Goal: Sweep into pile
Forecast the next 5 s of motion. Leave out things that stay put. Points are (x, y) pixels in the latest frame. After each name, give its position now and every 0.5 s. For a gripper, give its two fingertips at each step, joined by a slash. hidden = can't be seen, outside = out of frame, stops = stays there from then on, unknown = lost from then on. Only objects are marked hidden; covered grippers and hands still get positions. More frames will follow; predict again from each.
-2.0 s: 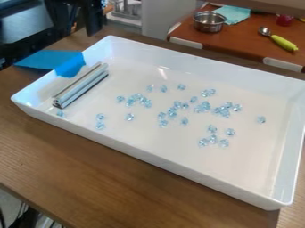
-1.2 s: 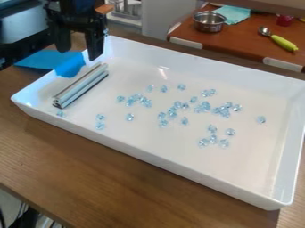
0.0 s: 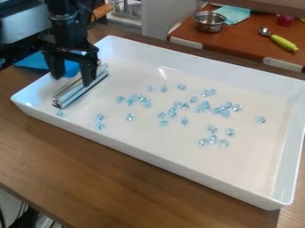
silver metal bar: (81, 85) (81, 85) (81, 87) (104, 97) (131, 106) (159, 111) (190, 116) (217, 118) (215, 95) (151, 70) (145, 85)
blue crystal beads: (180, 111) (180, 111) (180, 111) (181, 111) (184, 113) (190, 115) (210, 121) (233, 129) (244, 132) stops
black robot gripper: (57, 79)/(87, 86) (66, 83)/(87, 89) (69, 83)/(83, 90) (93, 91)/(108, 98) (123, 98)/(139, 105) (152, 104)/(167, 111) (184, 112)/(200, 119) (209, 116)/(227, 123) (206, 93)/(224, 98) (140, 65)/(156, 70) (136, 80)/(152, 86)

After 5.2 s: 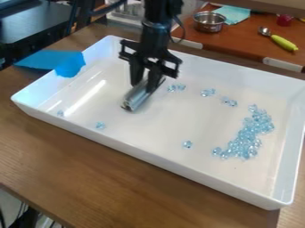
silver metal bar: (143, 91) (152, 90) (175, 97) (198, 104) (222, 111) (141, 69) (90, 78) (69, 91) (74, 96) (83, 101) (109, 109)
black robot gripper: (135, 86)/(150, 92) (144, 87)/(159, 93) (168, 93)/(183, 100) (191, 100)/(207, 108) (214, 107)/(231, 115) (130, 63)/(145, 69) (80, 70)/(94, 79) (61, 83)/(74, 93) (67, 89)/(80, 99) (78, 94)/(90, 105) (103, 103)/(116, 114)

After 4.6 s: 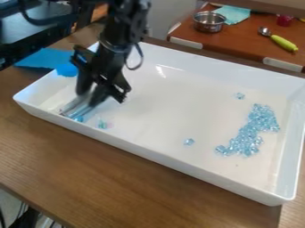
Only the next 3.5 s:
silver metal bar: (86, 102) (115, 111) (151, 123) (190, 134) (207, 128) (189, 96) (157, 77) (103, 78)
blue crystal beads: (250, 130) (250, 130) (250, 130) (250, 132) (252, 134) (255, 135) stops
black robot gripper: (81, 95)/(92, 106) (109, 105)/(121, 116) (144, 117)/(159, 128) (183, 128)/(199, 138) (199, 121)/(217, 130) (181, 89)/(199, 96) (148, 70)/(166, 76) (93, 71)/(108, 76)

